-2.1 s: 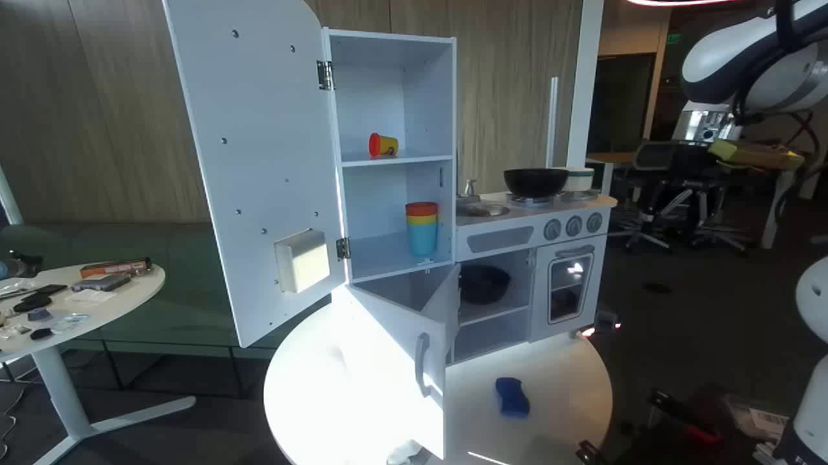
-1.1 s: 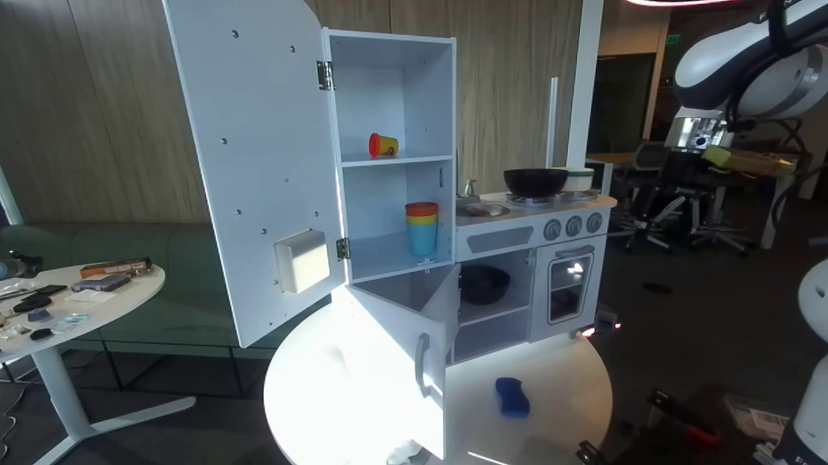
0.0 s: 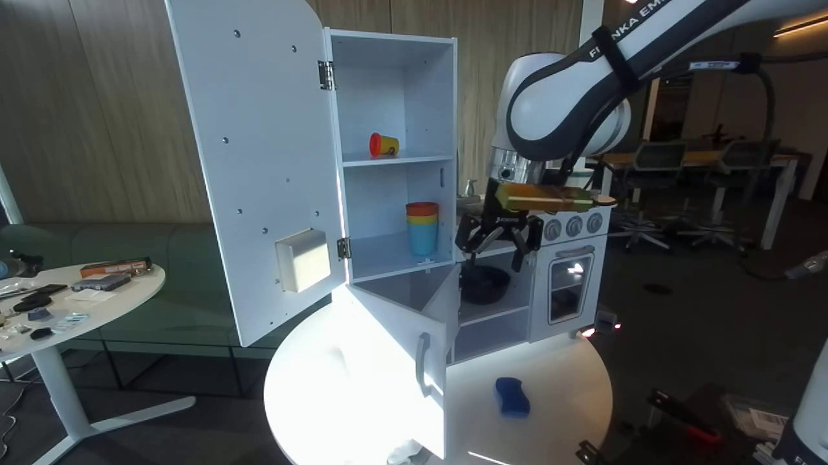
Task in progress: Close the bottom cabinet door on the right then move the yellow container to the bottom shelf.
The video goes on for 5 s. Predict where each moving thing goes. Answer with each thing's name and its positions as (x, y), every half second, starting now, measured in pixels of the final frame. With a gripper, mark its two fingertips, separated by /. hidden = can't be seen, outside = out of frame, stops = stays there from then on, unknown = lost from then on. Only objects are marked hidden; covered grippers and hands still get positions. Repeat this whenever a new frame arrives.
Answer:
small white cabinet door with grey handle: (441, 320) (441, 320) (441, 320) (470, 318) (499, 316) (510, 305) (508, 300) stops
gripper: (514, 269)/(471, 270) (481, 281)/(438, 277) (478, 301)/(437, 297) (505, 296)/(462, 298) (543, 286)/(500, 293) (569, 275)/(528, 285) (561, 275)/(521, 281) (552, 264)/(513, 266) (555, 252)/(518, 254) (561, 267)/(525, 268) (565, 310)/(532, 314)

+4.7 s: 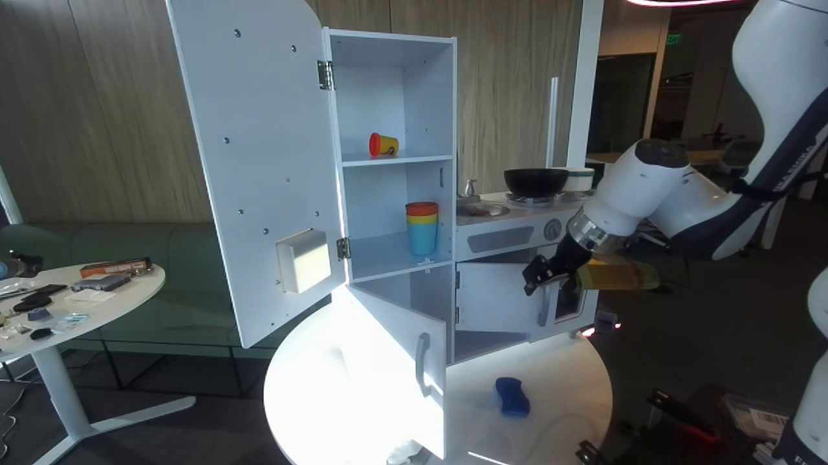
gripper: (562, 292)/(528, 293) (562, 304)/(530, 309) (546, 276)/(515, 284) (531, 265)/(501, 275) (534, 260)/(503, 269) (544, 273)/(513, 282) (566, 323)/(536, 337) (547, 323)/(517, 340) (542, 326)/(512, 343) (487, 314)/(454, 333) (444, 207)/(410, 227)

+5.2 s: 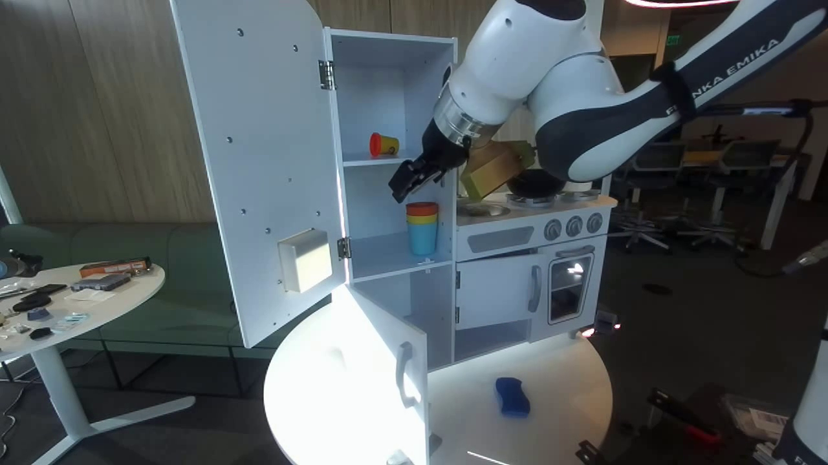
yellow container with red lid: (383, 146) (383, 146) (383, 146) (383, 146) (383, 146) (383, 146) (382, 145) (382, 145) (383, 135) (393, 131) (418, 152)
gripper: (431, 178)/(397, 197) (398, 117)/(363, 136) (389, 104)/(353, 122) (405, 115)/(370, 132) (404, 110)/(368, 122) (402, 128)/(366, 137) (402, 134)/(366, 142) (397, 139)/(375, 143) (394, 134)/(372, 138) (406, 111)/(384, 117) (433, 98)/(409, 105)

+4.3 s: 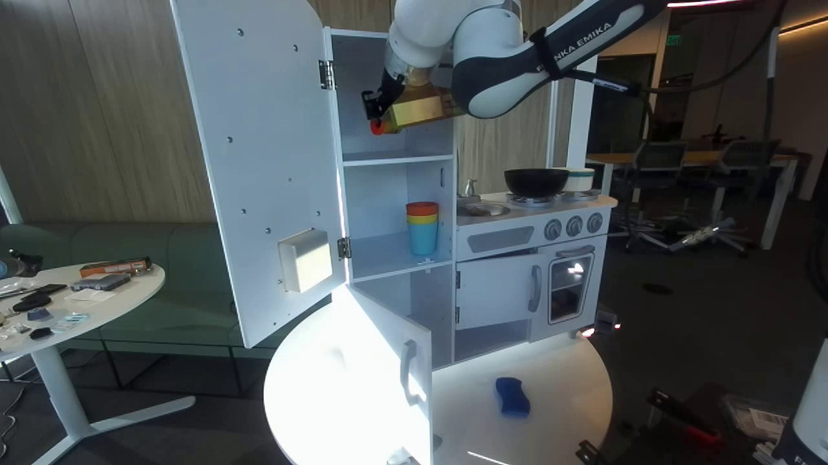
yellow container with red lid: (384, 124) (410, 145) (435, 166) (457, 194) (462, 237) (461, 256) (453, 268) (444, 270) (428, 254) (408, 229) (402, 229)
gripper: (400, 117)/(377, 121) (422, 98)/(399, 105) (454, 127)/(430, 133) (470, 186)/(448, 194) (478, 236)/(456, 242) (475, 252)/(455, 254) (463, 269)/(445, 271) (460, 277)/(442, 279) (432, 253)/(414, 254) (415, 220)/(397, 223) (413, 223)/(396, 230)

